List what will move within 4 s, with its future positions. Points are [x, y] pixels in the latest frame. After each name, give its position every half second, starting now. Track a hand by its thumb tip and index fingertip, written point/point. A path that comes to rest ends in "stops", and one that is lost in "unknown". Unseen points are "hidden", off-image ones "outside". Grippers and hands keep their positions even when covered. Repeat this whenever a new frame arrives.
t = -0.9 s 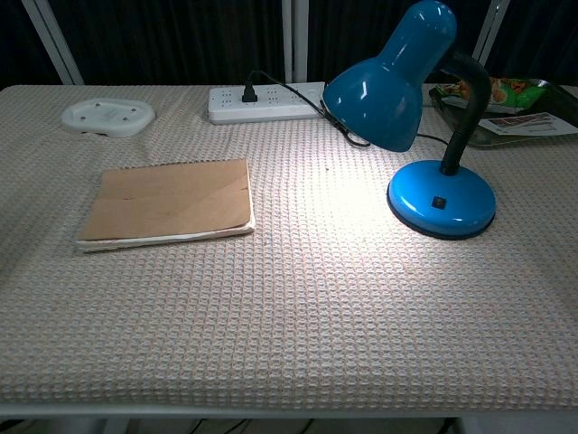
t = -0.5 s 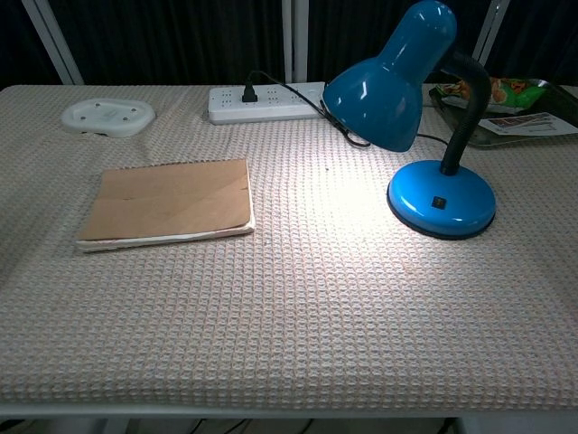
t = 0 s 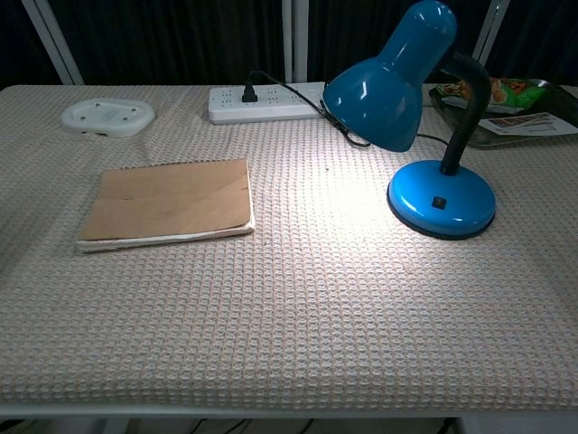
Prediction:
grey and black robot hand: outside outside [576, 222]/[532, 161] [523, 243]/[473, 180] [496, 257]/[443, 198] [491, 255]/[441, 198] [488, 259]/[439, 196] [495, 247]/[446, 185] outside

